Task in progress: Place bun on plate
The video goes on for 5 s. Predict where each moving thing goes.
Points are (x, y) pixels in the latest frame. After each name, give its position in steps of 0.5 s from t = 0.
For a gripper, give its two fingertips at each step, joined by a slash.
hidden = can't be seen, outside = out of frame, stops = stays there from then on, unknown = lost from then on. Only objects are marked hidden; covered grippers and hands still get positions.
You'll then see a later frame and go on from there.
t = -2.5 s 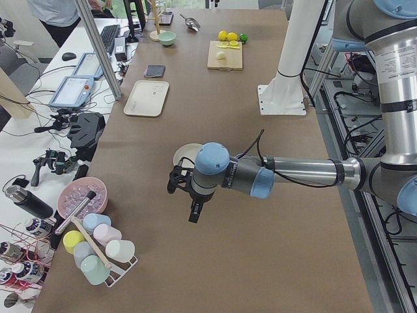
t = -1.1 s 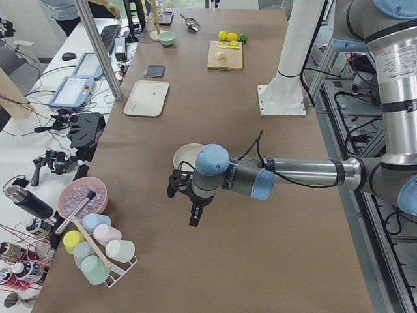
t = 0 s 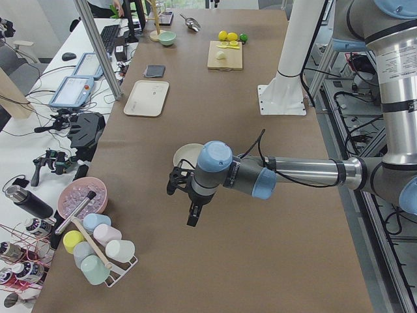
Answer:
round cream plate: (192, 160) (192, 160) (192, 160) (192, 160) (192, 160) (192, 160) (192, 160) (191, 159) (189, 154) (188, 141) (195, 115)
robot's left gripper: (191, 222)/(197, 200) (189, 219)/(196, 197) (187, 210)/(192, 188) (185, 191)/(189, 171) (186, 181)/(189, 164) (187, 180)/(189, 165) (189, 179)/(191, 165) (189, 181)/(190, 169) (188, 175)/(189, 173) (189, 157)/(189, 156) (199, 123)/(199, 122)
robot's right gripper: (216, 6)/(212, 0) (216, 6)/(212, 0) (216, 6)/(212, 0) (216, 6)/(212, 1) (216, 6)/(212, 1) (216, 6)/(212, 1) (217, 6)/(213, 1) (217, 6)/(213, 1) (217, 6)/(213, 1) (215, 6)/(211, 1) (209, 14)/(207, 10)

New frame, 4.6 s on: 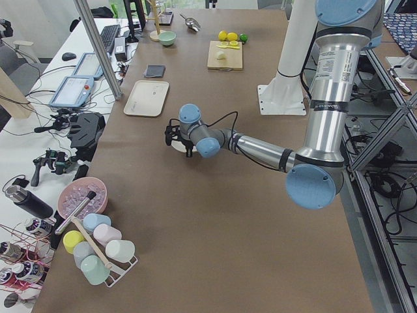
round cream plate: (188, 138) (196, 112) (202, 95) (205, 93) (207, 92) (208, 92) (209, 93) stops
pale bun: (220, 55) (220, 55) (220, 55) (220, 55) (220, 55) (220, 55) (220, 55) (220, 55) (220, 55) (219, 65) (216, 79)
robot's left gripper: (190, 153)/(190, 152) (201, 119)/(201, 119) (207, 106)/(207, 106) (210, 105)/(210, 104) (211, 103)/(211, 103) (212, 103)/(212, 102) (213, 105)/(212, 101) (213, 108)/(211, 99) (212, 108)/(210, 99) (209, 109)/(208, 99) (200, 127)/(200, 116)
robot's right gripper: (214, 6)/(211, 1) (209, 16)/(207, 11) (216, 34)/(212, 30) (224, 51)/(219, 45) (224, 54)/(219, 48) (223, 56)/(219, 49) (223, 56)/(219, 50) (223, 56)/(219, 51) (222, 55)/(220, 54) (217, 59)/(217, 59) (214, 81)/(214, 80)

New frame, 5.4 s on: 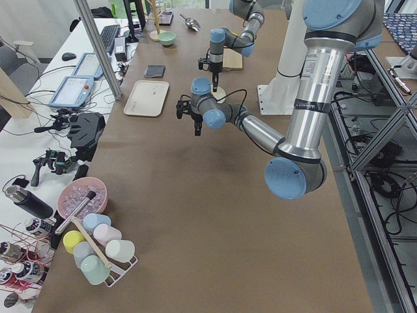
robot's left gripper: (198, 135)/(199, 124) (197, 136)/(198, 124) (197, 135)/(198, 123) (196, 134)/(197, 122) (187, 140)/(190, 126) (181, 172)/(188, 156) (196, 211)/(202, 191) (198, 224)/(201, 202) (198, 226)/(201, 203) (199, 227)/(202, 204) (202, 230)/(204, 207)
robot's right gripper: (214, 91)/(214, 90) (212, 94)/(212, 93) (211, 95)/(212, 92) (209, 94)/(209, 87) (197, 68)/(197, 63) (194, 34)/(193, 29) (198, 12)/(195, 7) (204, 10)/(201, 5) (209, 11)/(206, 6) stops

